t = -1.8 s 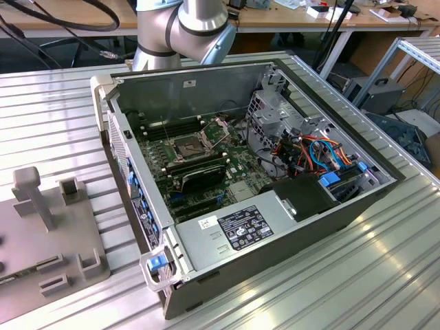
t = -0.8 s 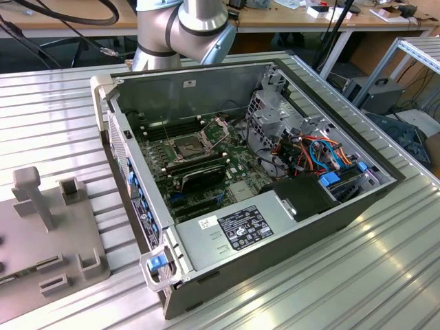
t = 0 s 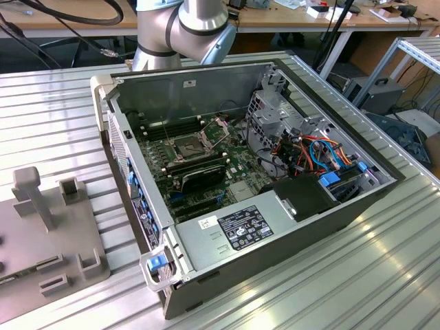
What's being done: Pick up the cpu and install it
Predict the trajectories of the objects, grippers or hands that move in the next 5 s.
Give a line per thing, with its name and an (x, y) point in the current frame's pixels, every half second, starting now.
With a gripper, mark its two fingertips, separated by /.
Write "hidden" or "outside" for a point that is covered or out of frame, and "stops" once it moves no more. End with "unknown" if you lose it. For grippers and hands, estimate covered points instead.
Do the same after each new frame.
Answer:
silver square CPU: hidden hidden hidden hidden hidden hidden hidden hidden (13, 176) (26, 173) (31, 171)
gripper: outside outside outside outside outside outside (12, 177)/outside (25, 174)/outside (35, 172)/outside (50, 168)/(10, 179) (54, 167)/(14, 178)

